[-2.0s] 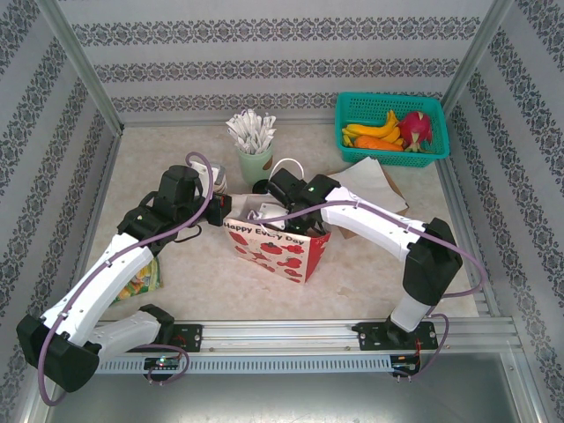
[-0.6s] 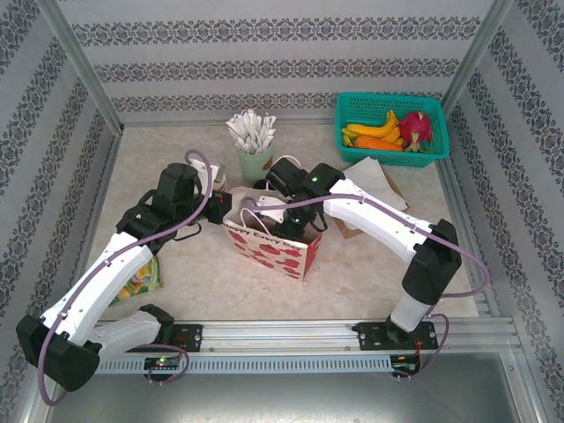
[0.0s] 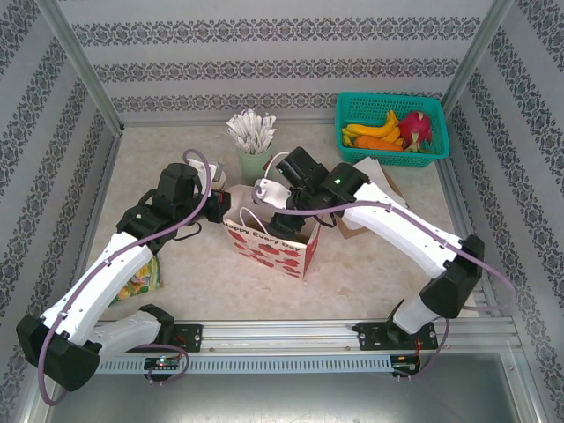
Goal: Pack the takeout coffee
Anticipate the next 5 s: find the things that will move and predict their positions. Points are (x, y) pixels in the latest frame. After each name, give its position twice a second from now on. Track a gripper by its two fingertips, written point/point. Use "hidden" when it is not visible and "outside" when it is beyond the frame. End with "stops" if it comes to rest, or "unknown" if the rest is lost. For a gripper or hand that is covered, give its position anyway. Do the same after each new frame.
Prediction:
paper bag with red fruit print: (272, 229) (271, 227) (271, 226) (271, 223) (270, 221) (275, 204) (277, 198) (285, 195) (293, 193) stops
coffee cup with black lid: hidden hidden (277, 232) (275, 230) (274, 228) (275, 211) hidden hidden hidden hidden hidden
robot's left gripper: (229, 197)/(230, 197) (228, 197)/(229, 197) (228, 196)/(228, 196) (227, 195)/(228, 195) (224, 195)/(233, 196) (229, 191)/(241, 191) (220, 165)/(239, 163) (214, 138)/(234, 136) (229, 134)/(245, 134) (233, 130)/(242, 130) (234, 133)/(240, 133)
robot's right gripper: (270, 232)/(278, 212) (277, 224)/(288, 201) (298, 220)/(320, 201) (318, 209)/(349, 208) (312, 207)/(320, 207) (314, 177)/(316, 177) (316, 172)/(320, 172) (335, 165)/(338, 165) (325, 160)/(350, 163) (323, 158)/(360, 158) (326, 158)/(363, 158)

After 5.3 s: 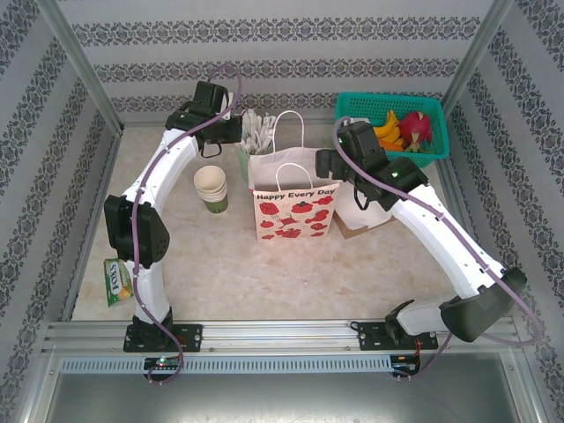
white paper-wrapped straw: (247, 135) (219, 130) (219, 139) (236, 157) (254, 175) (262, 183) stops
white paper napkin: (367, 192) (367, 192) (367, 191) (369, 189) (370, 187) (372, 178) (373, 170) (374, 181) (374, 195) (375, 195) (389, 188)
robot's left gripper: (236, 132)/(237, 132) (206, 118)/(206, 118) (208, 133)/(208, 133) (263, 154)/(263, 154) (258, 154)/(272, 159) (251, 156)/(278, 166) (218, 156)/(250, 160) (219, 156)/(251, 160) (221, 159)/(252, 163) stops
robot's right gripper: (326, 159)/(363, 158) (343, 151)/(380, 152) (373, 180)/(405, 189) (351, 203)/(369, 205) (368, 192)/(369, 192) (374, 191)/(374, 191) (392, 156)/(393, 156) (380, 187)/(382, 187) (366, 200)/(387, 201) (391, 208)/(418, 229) (387, 206)/(392, 216)

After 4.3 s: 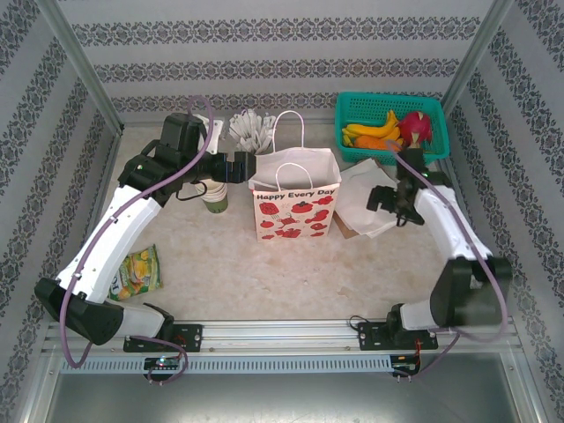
paper bag with red fruit print: (293, 193) (293, 193) (293, 193) (293, 193) (293, 193) (293, 193) (295, 197) (297, 200) (298, 203) stops
white paper napkin: (370, 197) (383, 191) (397, 185) (383, 140) (332, 119) (300, 143) (289, 157) (287, 165) (289, 171) (291, 177) (291, 180)
robot's left gripper: (222, 160)/(253, 164) (222, 162)/(253, 167) (221, 160)/(252, 167) (222, 158)/(254, 164) (220, 157)/(252, 161) (226, 166)/(251, 165) (232, 167)/(256, 166) (236, 165)/(261, 170) (254, 169)/(274, 179) (256, 169)/(278, 182) (257, 174)/(273, 183)
robot's right gripper: (376, 207)/(407, 216) (385, 207)/(400, 228) (397, 197)/(397, 197) (398, 129)/(398, 130) (334, 107)/(334, 107) (300, 150)/(301, 151) (283, 164)/(283, 165) (278, 155)/(305, 162) (304, 152)/(324, 152) (306, 180)/(306, 180) (301, 196)/(306, 194)

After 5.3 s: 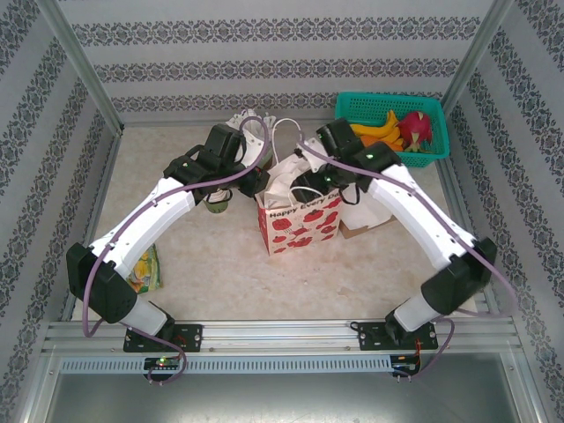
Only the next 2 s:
robot's left gripper: (262, 176)/(267, 179) (264, 160)/(275, 166) (141, 166)/(180, 162) (145, 220)/(176, 215) (166, 205)/(195, 204)
robot's right gripper: (297, 192)/(314, 181) (355, 161)/(392, 158) (387, 203)/(417, 213) (366, 193)/(395, 195) (364, 191)/(394, 192)

